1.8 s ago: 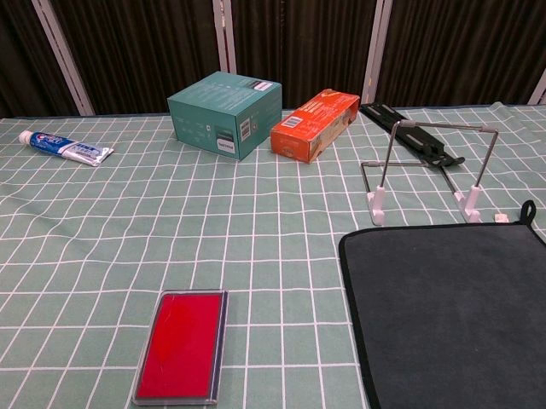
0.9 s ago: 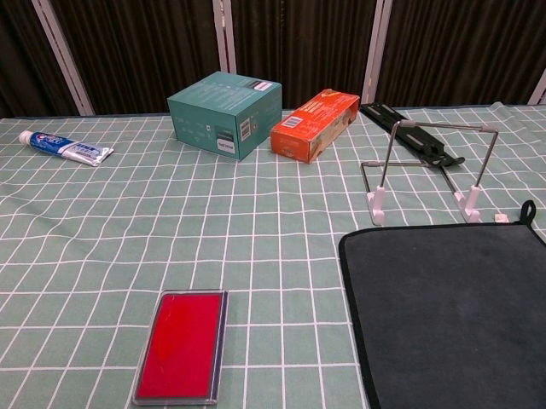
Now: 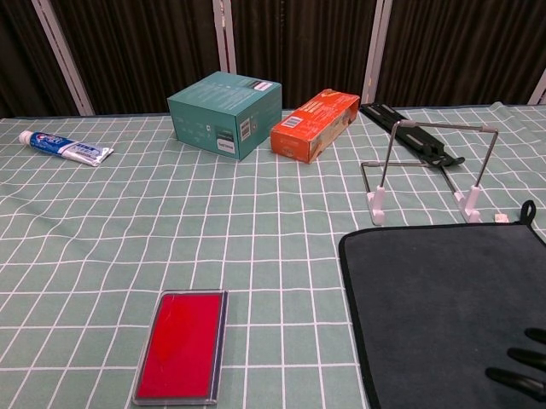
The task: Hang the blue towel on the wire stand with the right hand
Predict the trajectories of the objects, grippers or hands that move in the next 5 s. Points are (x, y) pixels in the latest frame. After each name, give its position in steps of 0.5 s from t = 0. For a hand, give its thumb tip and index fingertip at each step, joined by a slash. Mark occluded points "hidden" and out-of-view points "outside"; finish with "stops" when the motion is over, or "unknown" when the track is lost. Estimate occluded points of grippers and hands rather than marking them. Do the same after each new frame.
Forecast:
blue and grey towel: (465, 320) (465, 320) (465, 320) (465, 320) (465, 320) (463, 315) (456, 286) (454, 267) stops
right robot hand: (544, 407)/(522, 407) (544, 407)/(520, 407) (544, 407)/(522, 407) (544, 407)/(535, 407) (544, 407)/(544, 407) (544, 362)/(532, 356) (493, 253)/(480, 245) (473, 217)/(463, 208) (475, 220)/(453, 203) (483, 229)/(435, 187) (466, 239)/(389, 170)

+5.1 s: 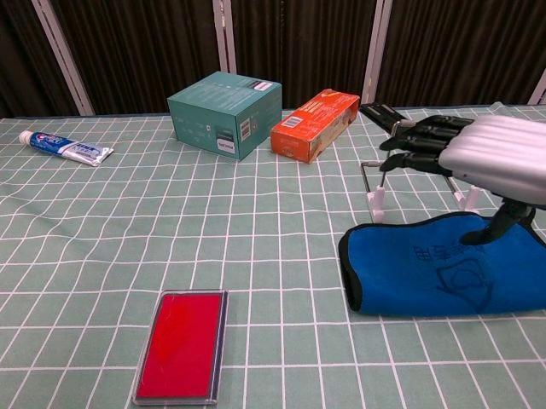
blue and grey towel: (451, 266) (451, 266) (451, 266) (451, 266) (451, 266) (452, 266) (454, 268) (457, 268) (458, 268) (462, 268) (465, 266)
right robot hand: (461, 240)/(381, 170) (404, 252)/(338, 227) (400, 257)/(340, 238) (397, 266)/(337, 251) (396, 268)/(338, 254) (396, 268)/(341, 253) (402, 269)/(346, 255) (409, 272)/(351, 254) (410, 273)/(356, 254) (409, 268)/(377, 254) (411, 260)/(392, 251)

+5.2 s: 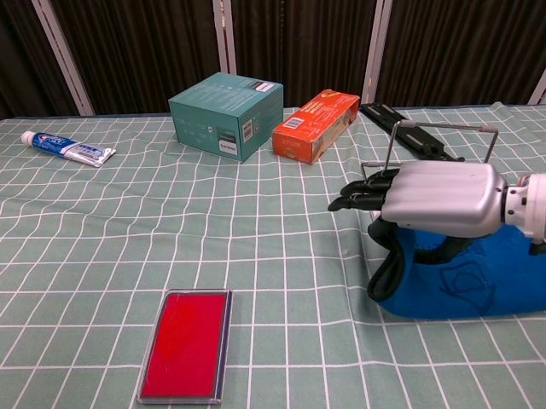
blue and grey towel: (466, 263) (444, 230) (398, 100) (425, 87) (434, 92) (437, 89) (438, 98) (437, 114) (438, 125) (442, 123) (450, 117)
right robot hand: (414, 256)/(395, 248) (429, 180)/(404, 165) (429, 44)/(409, 17) (452, 24)/(435, 3) (457, 29)/(443, 6) (456, 21)/(446, 3) (462, 32)/(453, 13) (466, 55)/(457, 33) (469, 77)/(460, 53) (477, 73)/(466, 49) (492, 64)/(481, 41)

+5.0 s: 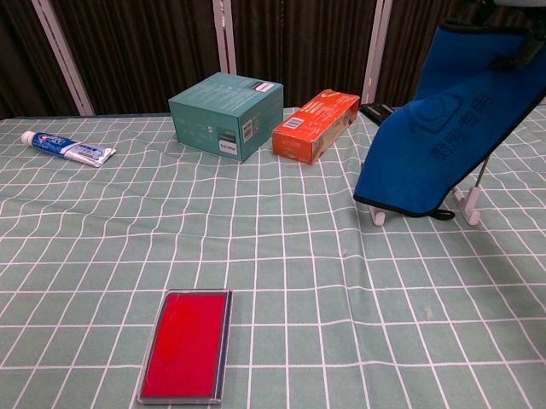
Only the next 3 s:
blue and grey towel: (450, 117) (467, 111) (456, 115) (458, 120) (449, 159) stops
right robot hand: (492, 64)/(481, 41) (509, 46)/(497, 24) (481, 45)/(473, 24) (469, 55)/(461, 30) (459, 76)/(448, 21) (481, 38)/(465, 0) outside

